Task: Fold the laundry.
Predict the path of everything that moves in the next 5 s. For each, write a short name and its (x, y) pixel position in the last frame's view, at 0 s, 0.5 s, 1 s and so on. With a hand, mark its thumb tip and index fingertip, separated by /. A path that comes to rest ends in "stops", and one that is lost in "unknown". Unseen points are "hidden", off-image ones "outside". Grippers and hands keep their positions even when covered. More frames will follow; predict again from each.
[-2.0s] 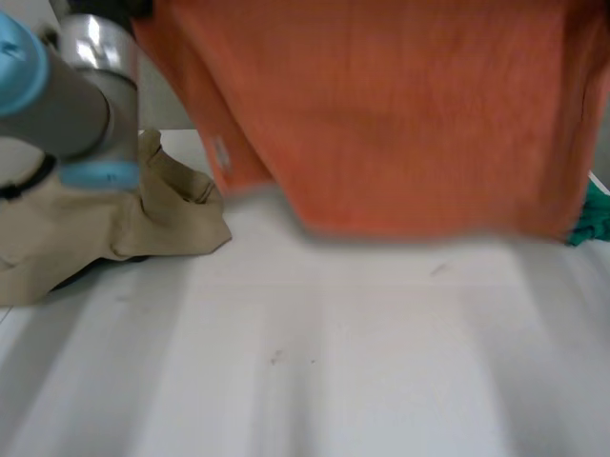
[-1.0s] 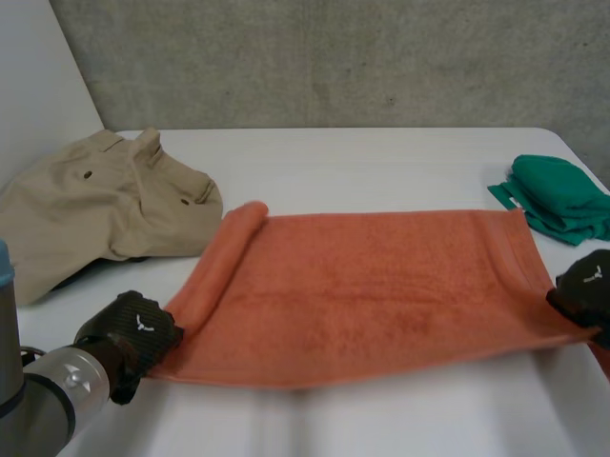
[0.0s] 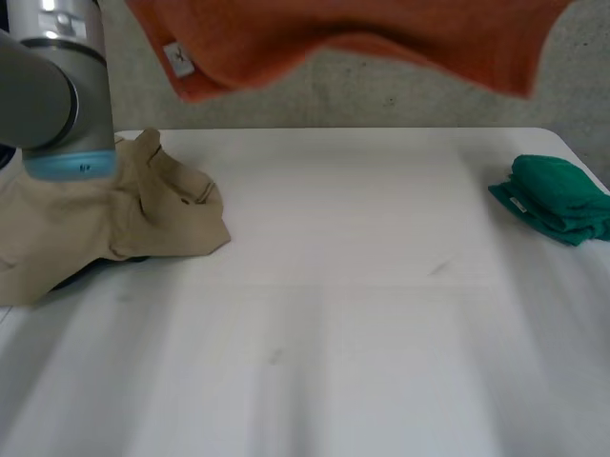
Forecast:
orange towel: (348, 24) (363, 149) (378, 274) (381, 278) (385, 280) (370, 49) (366, 180) (362, 282) (363, 271) (364, 262) (364, 262)
left robot hand: outside outside (172, 305)/(186, 286) (197, 249)/(209, 232) (188, 261)/(199, 242) outside outside (149, 333)/(167, 307) (188, 258)/(202, 233) (219, 203)/(230, 176) (219, 228)/(231, 190)
right robot hand: outside outside (586, 284)/(563, 259) (547, 242)/(527, 223) (560, 251)/(539, 228) outside outside (605, 282)/(599, 241) (578, 237)/(567, 200) (559, 215)/(543, 178) (571, 280)/(553, 238)

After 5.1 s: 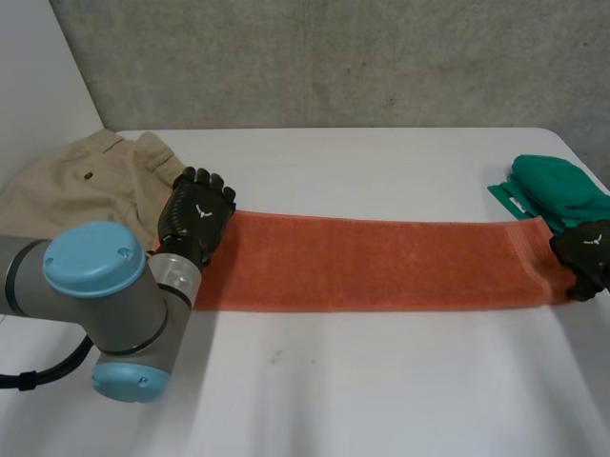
orange towel: (364, 262) (434, 276) (360, 267) (355, 279) (341, 279) (328, 279) (318, 279) stops
left robot hand: (219, 233)/(231, 192) (212, 238)/(223, 192) (173, 214)/(185, 166) (221, 248)/(246, 160) (241, 248)/(266, 159) (261, 249)/(287, 158) (293, 285)/(321, 202) (269, 303)/(289, 237) (259, 278)/(282, 193) (268, 294)/(297, 215) (278, 253)/(323, 163)
right robot hand: (574, 293)/(555, 249) outside (319, 227)/(295, 209) (400, 270)/(357, 196) (405, 263)/(372, 186) (410, 256)/(387, 175) (415, 265)/(398, 186) (376, 284)/(356, 212) (358, 308)/(337, 241) (358, 319)/(335, 246) (349, 334)/(320, 253)

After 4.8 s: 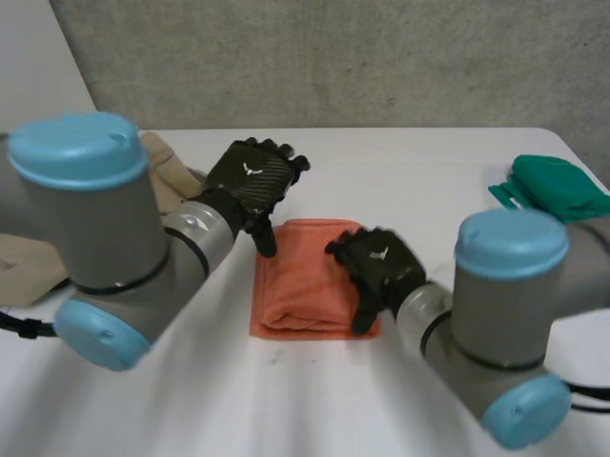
orange towel: (315, 280) (315, 280) (409, 222) (504, 165) (568, 174) (570, 187) stops
khaki shorts: (105, 211) (105, 211) (105, 211) (105, 211) (105, 211) (105, 211) (105, 211) (107, 213) (152, 212) (245, 248) (287, 306)
left robot hand: (269, 254)/(306, 166) (291, 252)/(350, 159) (292, 246)/(351, 148) (294, 239)/(353, 137) (296, 236)/(354, 129) (296, 242)/(355, 136) (295, 234)/(355, 122) (194, 232)/(223, 172) (184, 205)/(198, 173) (267, 206)/(300, 141) (248, 288)/(290, 188)
right robot hand: (358, 330)/(328, 248) (335, 340)/(309, 260) (434, 270)/(414, 207) (532, 199)/(518, 154) (591, 189)/(581, 160) outside outside outside (464, 282)/(435, 198) (483, 259)/(458, 172) (461, 245)/(432, 175)

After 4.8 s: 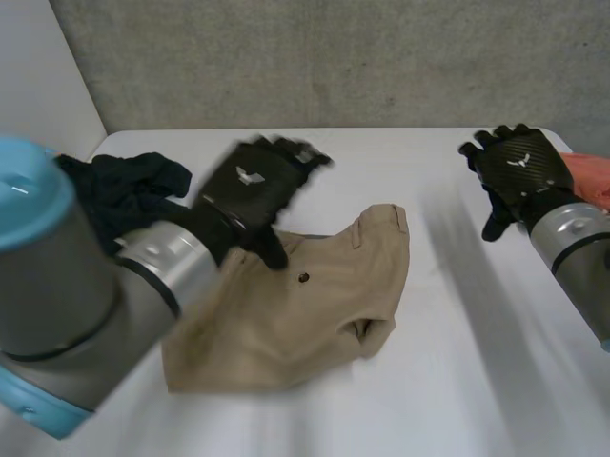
khaki shorts: (286, 305) (287, 308) (287, 310) (285, 311) (286, 310) (320, 306) (375, 311) (391, 324) (388, 320) (373, 305) (358, 288)
left robot hand: (279, 265)/(330, 161) (200, 322)/(230, 229) (172, 339)/(194, 249) (178, 329)/(200, 238) (182, 323)/(204, 231) (183, 320)/(205, 229) (193, 313)/(215, 228) (216, 302)/(236, 236) (241, 263)/(251, 237) (251, 215)/(264, 187) (250, 182)/(265, 149)
right robot hand: (489, 237)/(462, 149) (420, 257)/(387, 212) (404, 267)/(360, 232) (423, 271)/(365, 224) (424, 264)/(373, 223) (451, 295)/(422, 272) (512, 330)/(471, 288) (488, 265)/(437, 203) (424, 240)/(408, 218) (421, 252)/(393, 197) (401, 243)/(385, 209)

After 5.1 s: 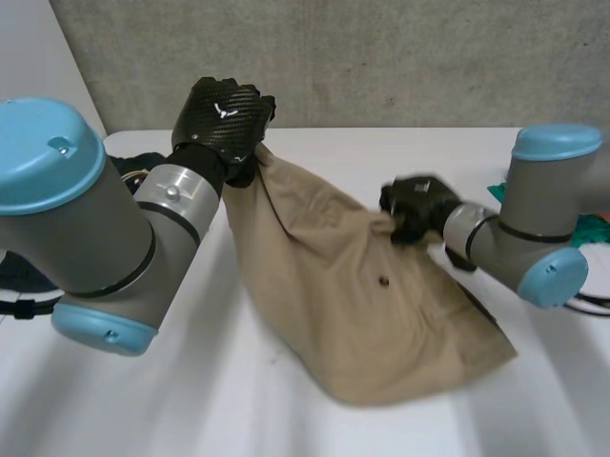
khaki shorts: (355, 284) (349, 297) (344, 310) (338, 324) (340, 320) (341, 317) (340, 312) (341, 306) (347, 270) (352, 244) (355, 243)
left robot hand: (250, 176)/(264, 141) (240, 249)/(255, 218) (229, 322)/(246, 296) (219, 395)/(236, 373) (220, 339)/(235, 316) (221, 283)/(234, 259) (209, 259)/(227, 203) (227, 405)/(251, 334) (236, 297)/(251, 252) (242, 201)/(251, 164) (251, 234)/(263, 166)
right robot hand: (396, 238)/(384, 211) (427, 285)/(409, 258) (457, 332)/(433, 304) (488, 379)/(457, 350) (486, 366)/(456, 334) (485, 353)/(454, 318) (482, 329)/(454, 292) (467, 305)/(449, 276) (458, 253)/(442, 224) (457, 229)/(442, 199) (465, 259)/(455, 231)

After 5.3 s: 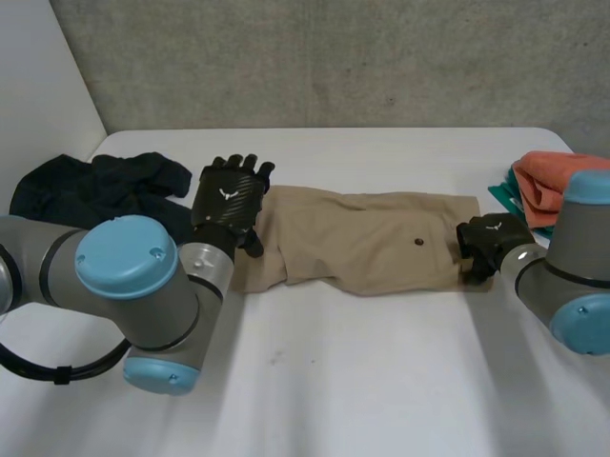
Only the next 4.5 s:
khaki shorts: (356, 242) (386, 246) (324, 249) (326, 255) (326, 256) (327, 256) (331, 253) (344, 248) (357, 243) (517, 120)
left robot hand: (256, 253)/(270, 167) (244, 247)/(254, 155) (202, 217)/(208, 125) (304, 233)/(322, 153) (288, 281)/(302, 211) (284, 254)/(309, 176) (282, 205)/(327, 109) (293, 213)/(348, 111) (305, 221)/(369, 114) (315, 241)/(384, 133)
right robot hand: (470, 277)/(462, 249) (517, 215)/(498, 185) (276, 267)/(248, 240) (384, 221)/(366, 147) (360, 265)/(339, 203) (381, 261)/(360, 193) (399, 240)/(368, 166) (393, 245)/(367, 189) (387, 249)/(366, 211) outside

